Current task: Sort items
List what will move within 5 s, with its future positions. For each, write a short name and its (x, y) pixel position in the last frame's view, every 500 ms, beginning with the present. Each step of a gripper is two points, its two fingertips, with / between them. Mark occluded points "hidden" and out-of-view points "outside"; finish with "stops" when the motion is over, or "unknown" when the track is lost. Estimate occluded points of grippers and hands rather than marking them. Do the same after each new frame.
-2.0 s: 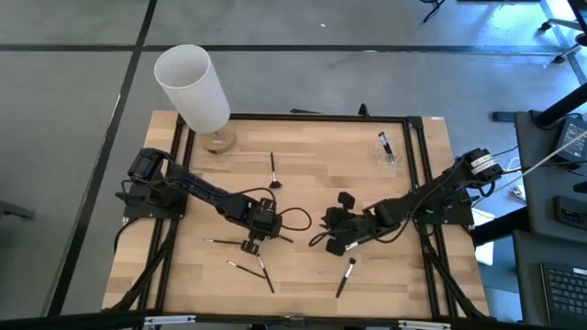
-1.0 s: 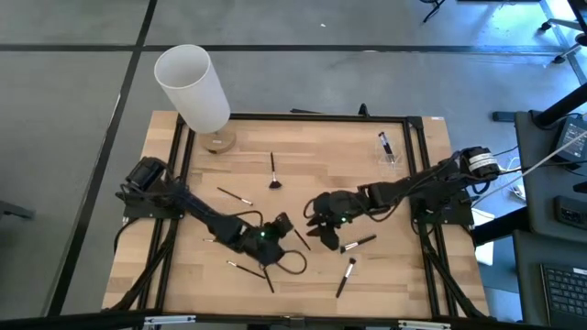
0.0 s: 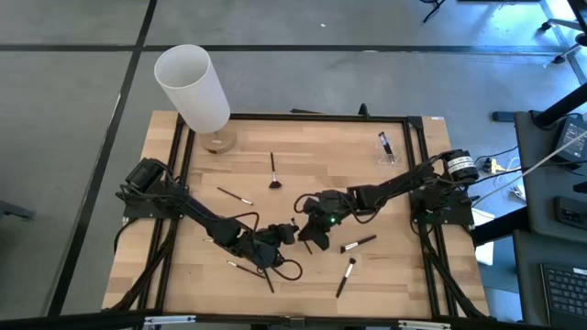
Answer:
thin black makeup brush: (302, 236) (306, 228) (367, 182) hidden hidden hidden hidden (382, 149) stops
robot's left gripper: (298, 228)/(297, 228) (300, 224)/(298, 227) (297, 202)/(299, 211) (285, 191)/(289, 197) stops
robot's right gripper: (298, 240)/(298, 237) (303, 227)/(304, 226) (347, 165)/(348, 164) (386, 123)/(387, 122) (387, 136)/(389, 135) (385, 142)/(390, 139) (358, 154)/(364, 147) (350, 192)/(353, 186) (354, 235)/(354, 228) (352, 249)/(351, 242) (357, 250)/(354, 239)

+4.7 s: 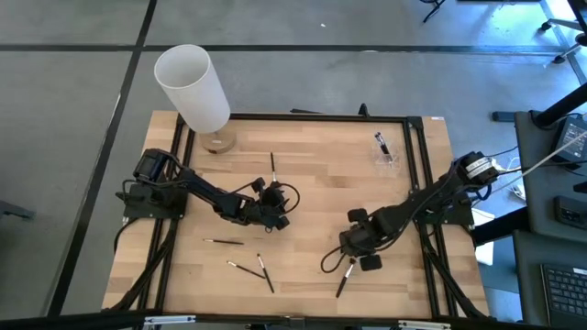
flat-tipped makeup brush with silver band: hidden hidden (354, 216) (359, 207) (368, 190) (376, 174) (375, 173) (368, 183) (364, 187) stops
robot's right gripper: (356, 249)/(354, 241) (358, 249)/(356, 242) (354, 240)/(354, 238) (370, 163)/(372, 160) (386, 151)/(388, 150) (386, 151)/(389, 149) (387, 150)/(387, 149) (359, 178)/(360, 176) (355, 187)/(358, 180) (356, 188)/(359, 180) (357, 190)/(358, 188)

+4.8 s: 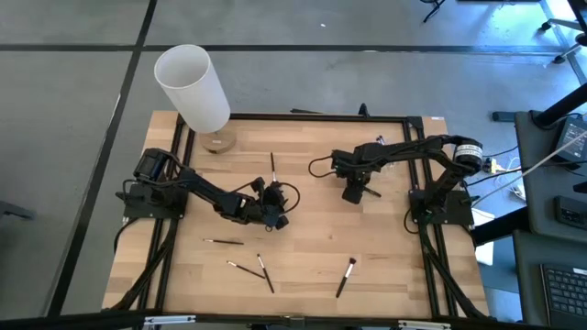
robot's right gripper: (357, 191)/(358, 187) (356, 189)/(357, 186) (373, 143)/(376, 141) (385, 145)/(388, 144) (382, 147)/(385, 145) (379, 151)/(382, 149) (382, 152)/(385, 151) (381, 156)/(385, 153) (364, 159)/(370, 153) (359, 172)/(363, 168) (384, 179)/(388, 175)

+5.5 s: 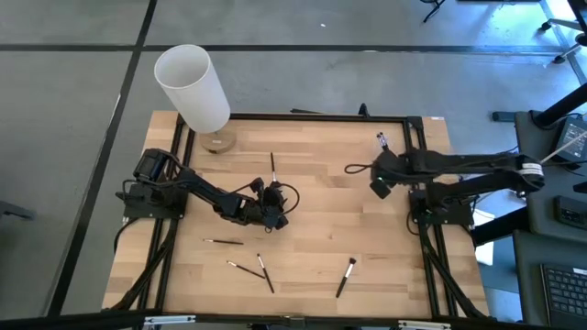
round-tipped makeup brush with silver band: (346, 278) (346, 278) (346, 278) (346, 278) (346, 278) (346, 278) (346, 278) (351, 279) (349, 259) (374, 178) (388, 153)
robot's left gripper: (283, 192)/(287, 198) (283, 191)/(287, 198) (283, 192)/(287, 198) (283, 197)/(287, 203) (285, 199)/(288, 205) (287, 206)/(290, 213) (285, 218)/(288, 225) (279, 224)/(282, 231) (279, 223)/(282, 230) (279, 215)/(282, 222) (285, 212)/(289, 219)
robot's right gripper: (387, 173)/(391, 169) (376, 151)/(379, 148) (369, 138)/(370, 138) (342, 192)/(342, 192) (345, 229)/(348, 227) (350, 257)/(358, 255) (342, 275)/(354, 273) (351, 273)/(357, 271) (343, 250)/(345, 249) (363, 170)/(365, 168) (388, 143)/(391, 142)

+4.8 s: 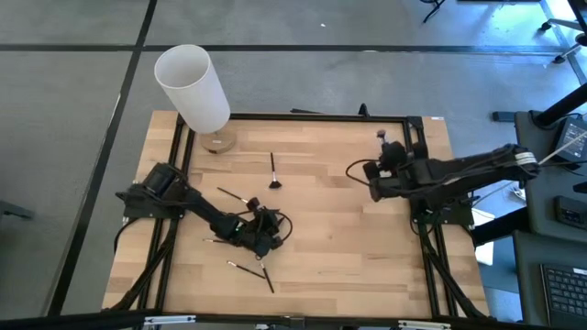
robot's right gripper: (383, 145)/(386, 144) (391, 149)/(393, 148) (388, 151)/(394, 149) (383, 146)/(391, 142) (388, 142)/(390, 141) (386, 145)/(393, 142) (384, 147)/(387, 146) (387, 147)/(387, 147) (385, 155)/(385, 155) (379, 157)/(379, 157) (382, 154)/(382, 153)

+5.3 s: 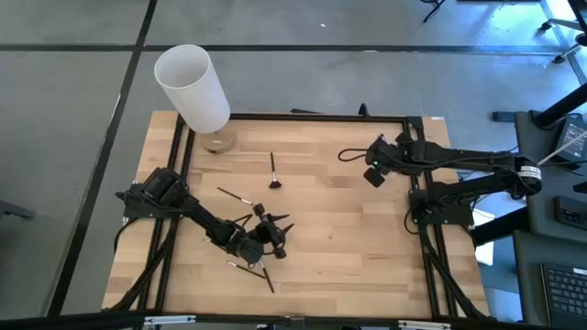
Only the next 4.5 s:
fan-shaped makeup brush: (274, 171) (274, 171) (274, 171) (274, 171) (274, 171) (274, 171) hidden hidden hidden (293, 184)
robot's left gripper: (290, 216)/(293, 224) (288, 215)/(292, 223) (267, 217)/(269, 225) (265, 190)/(267, 197) (270, 155)/(271, 163) (272, 167)/(268, 173) (278, 169)/(273, 174) (274, 174)/(273, 175) (281, 172)/(281, 174) (290, 182)/(290, 184)
robot's right gripper: (378, 160)/(383, 155) (342, 170)/(347, 163) (316, 209)/(318, 201) (312, 233)/(313, 224) (317, 236)/(318, 227) (329, 227)/(330, 218) (330, 226)/(331, 218) (329, 227)/(330, 218) (328, 218)/(331, 210) (332, 211)/(335, 203)

